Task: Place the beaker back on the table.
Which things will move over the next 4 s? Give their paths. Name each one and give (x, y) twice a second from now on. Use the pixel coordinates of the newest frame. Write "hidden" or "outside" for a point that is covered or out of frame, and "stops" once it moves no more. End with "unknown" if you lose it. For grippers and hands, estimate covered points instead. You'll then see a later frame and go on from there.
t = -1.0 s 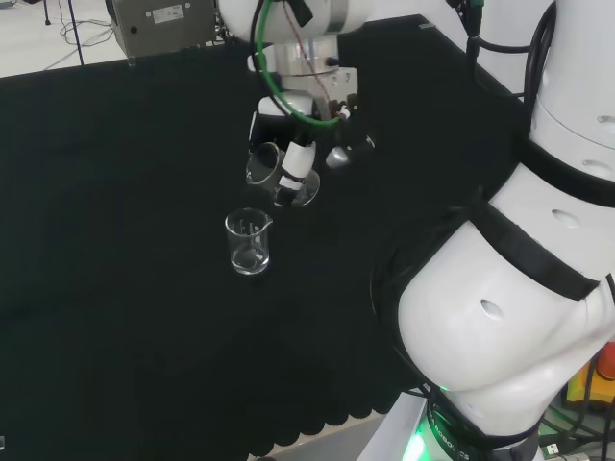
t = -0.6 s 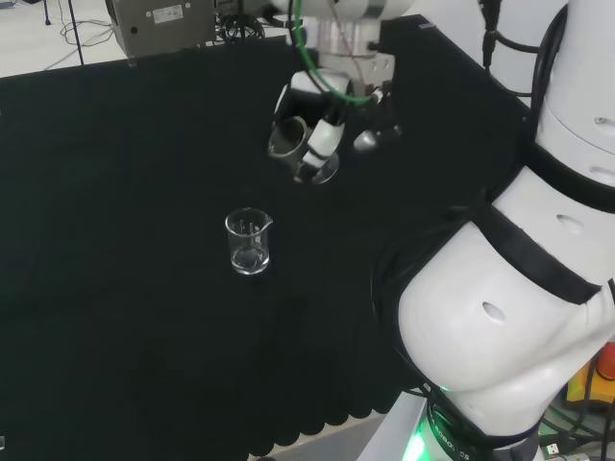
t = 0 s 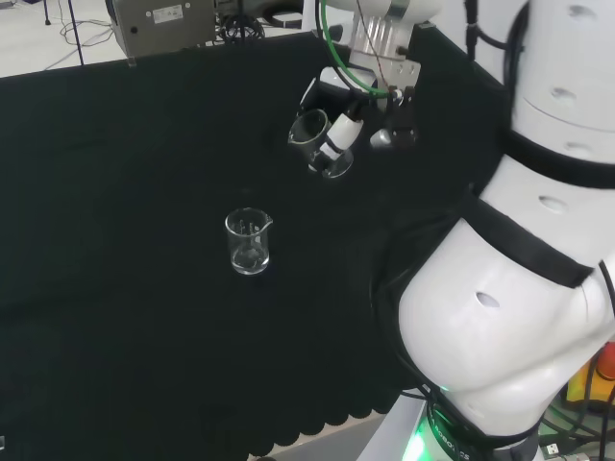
clear glass beaker: (322, 144) (313, 143) (305, 141) (304, 144) (305, 153) (304, 159) (304, 161) (300, 156) (297, 158)
robot's hand: (307, 143) (295, 148) (293, 137) (292, 139) (293, 147) (293, 155) (293, 159) (289, 149) (289, 147)

